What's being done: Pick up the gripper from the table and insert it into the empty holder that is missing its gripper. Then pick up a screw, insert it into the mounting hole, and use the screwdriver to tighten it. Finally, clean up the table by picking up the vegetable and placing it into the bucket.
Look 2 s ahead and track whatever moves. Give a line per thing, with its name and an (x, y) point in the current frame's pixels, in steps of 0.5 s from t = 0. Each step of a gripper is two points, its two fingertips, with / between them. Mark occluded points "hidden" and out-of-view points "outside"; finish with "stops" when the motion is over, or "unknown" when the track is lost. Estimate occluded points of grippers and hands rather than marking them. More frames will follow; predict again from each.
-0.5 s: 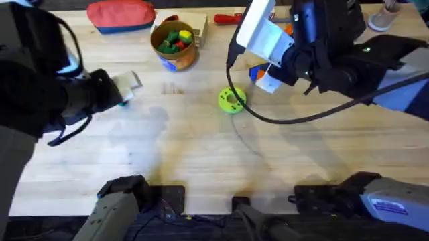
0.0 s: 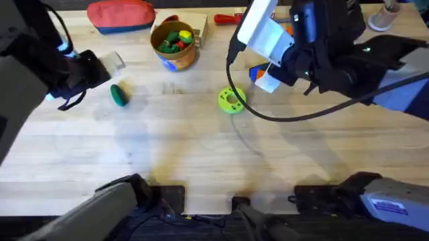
green toy cucumber: (119, 95) (119, 95) (134, 79) (154, 59) (173, 39)
left gripper: (114, 79)/(109, 69) (124, 93)/(114, 90) (141, 80)/(130, 78) (159, 60)/(148, 58) (178, 40)/(167, 38)
right gripper: (258, 76)/(286, 30) (259, 67)/(267, 54) (258, 66)/(262, 58) (257, 68)/(261, 59) (255, 70)/(259, 59)

